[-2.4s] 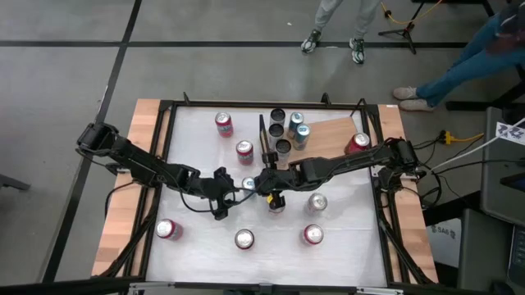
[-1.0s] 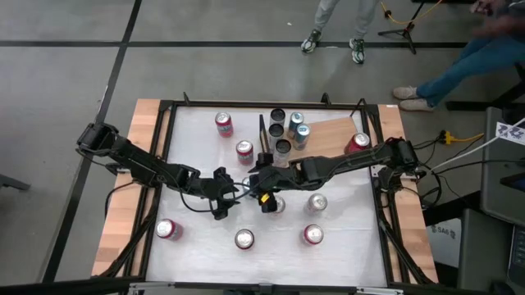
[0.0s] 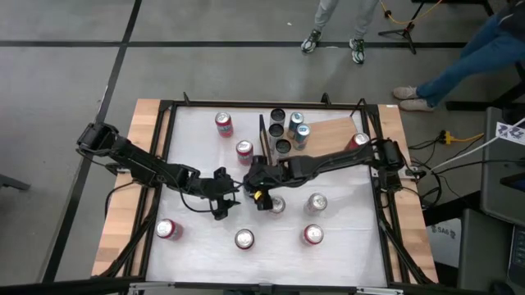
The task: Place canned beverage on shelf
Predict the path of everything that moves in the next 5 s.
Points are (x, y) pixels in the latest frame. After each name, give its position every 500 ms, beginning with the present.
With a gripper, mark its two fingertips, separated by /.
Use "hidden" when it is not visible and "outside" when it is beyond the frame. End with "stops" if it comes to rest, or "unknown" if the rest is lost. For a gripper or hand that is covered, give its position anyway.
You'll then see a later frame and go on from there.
blue and silver can: (249, 186) (249, 186) (249, 186) (262, 182) (283, 174) (305, 167) (305, 160) (300, 152) stops
robot's right gripper: (249, 195)/(247, 176) (248, 195)/(247, 177) (248, 193)/(247, 180) (252, 190)/(251, 176) (279, 177)/(278, 163) (311, 171)/(310, 157) (306, 157)/(307, 145) (299, 155)/(299, 143) stops

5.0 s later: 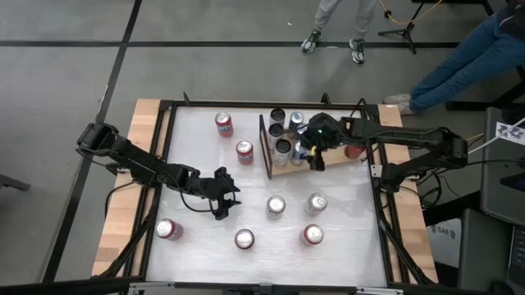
robot's right gripper: (300, 158)/(300, 142) (300, 156)/(300, 140) (301, 154)/(302, 138) (310, 137)/(314, 120) (318, 125)/(326, 111) (307, 130)/(315, 116) (306, 133)/(313, 119) (315, 134)/(321, 120) (311, 163)/(317, 148) (316, 184)/(325, 172) (313, 202)/(324, 190)

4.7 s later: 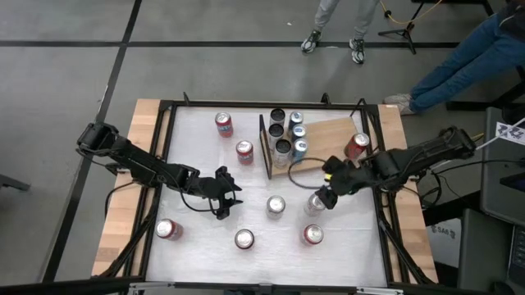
robot's right gripper: (315, 193)/(325, 181) (312, 203)/(323, 191) (309, 206)/(321, 195) (308, 208)/(320, 196) (305, 208)/(316, 197) (304, 211)/(315, 199) (305, 211)/(316, 199) (306, 214)/(317, 201) (300, 217)/(313, 202) (299, 214)/(316, 204) (301, 213)/(318, 204)

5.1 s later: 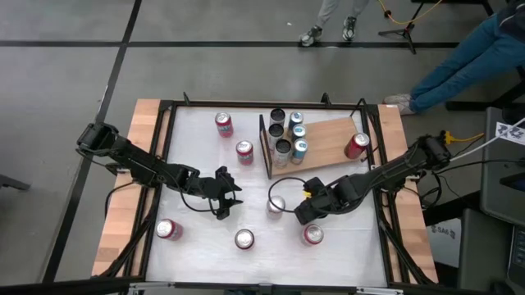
robot's right gripper: (300, 214)/(317, 205) (301, 218)/(316, 209) (301, 214)/(311, 202) (306, 209)/(301, 192) (306, 206)/(301, 189) (306, 206)/(301, 189) (306, 206)/(301, 189) (306, 208)/(300, 188) (308, 207)/(305, 187) (306, 211)/(312, 192) (297, 209)/(309, 194)

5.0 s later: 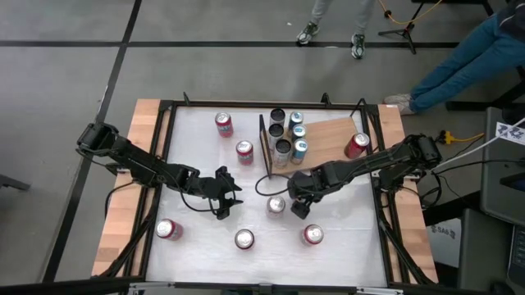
silver soda can: hidden hidden hidden hidden hidden hidden (321, 173) (323, 148) (320, 132) (318, 127) (317, 127)
robot's left gripper: (242, 190)/(243, 201) (242, 190)/(243, 201) (242, 190)/(243, 201) (242, 190)/(243, 201) (242, 190)/(243, 201) (243, 189)/(244, 200) (248, 188)/(248, 200) (253, 181)/(254, 192) (254, 173)/(256, 184) stops
robot's right gripper: (297, 209)/(309, 194) (289, 206)/(301, 193) (287, 206)/(299, 192) (288, 207)/(298, 192) (289, 207)/(297, 195) (304, 205)/(308, 191) (325, 182)/(326, 166) (326, 152)/(325, 136) (321, 137)/(319, 122) (318, 132)/(316, 118) (316, 134)/(314, 120)

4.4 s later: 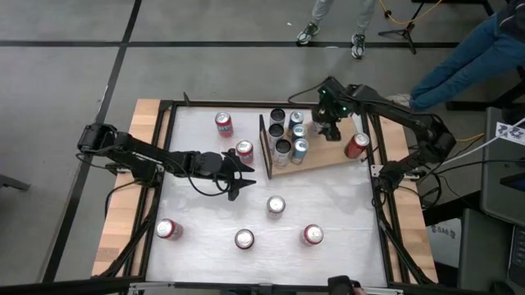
silver soda can: (318, 127) (317, 127) (317, 126) (316, 126) (314, 123) (314, 122) (314, 123) (314, 123) (312, 121) stops
robot's left gripper: (254, 171)/(256, 181) (254, 171)/(256, 181) (254, 171)/(256, 181) (254, 171)/(256, 181) (254, 171)/(256, 181) (254, 171)/(256, 181) (254, 171)/(256, 181) (254, 171)/(256, 181) (254, 171)/(256, 181) (253, 158)/(256, 168) (251, 148)/(252, 159)
robot's right gripper: (319, 133)/(317, 119) (317, 134)/(315, 120) (315, 134)/(313, 119) (314, 135)/(312, 117) (311, 128)/(309, 110) (317, 127)/(317, 109) (331, 124)/(332, 105) (326, 121)/(327, 103) (323, 116)/(325, 98) (331, 115)/(335, 97) (325, 130)/(329, 113)

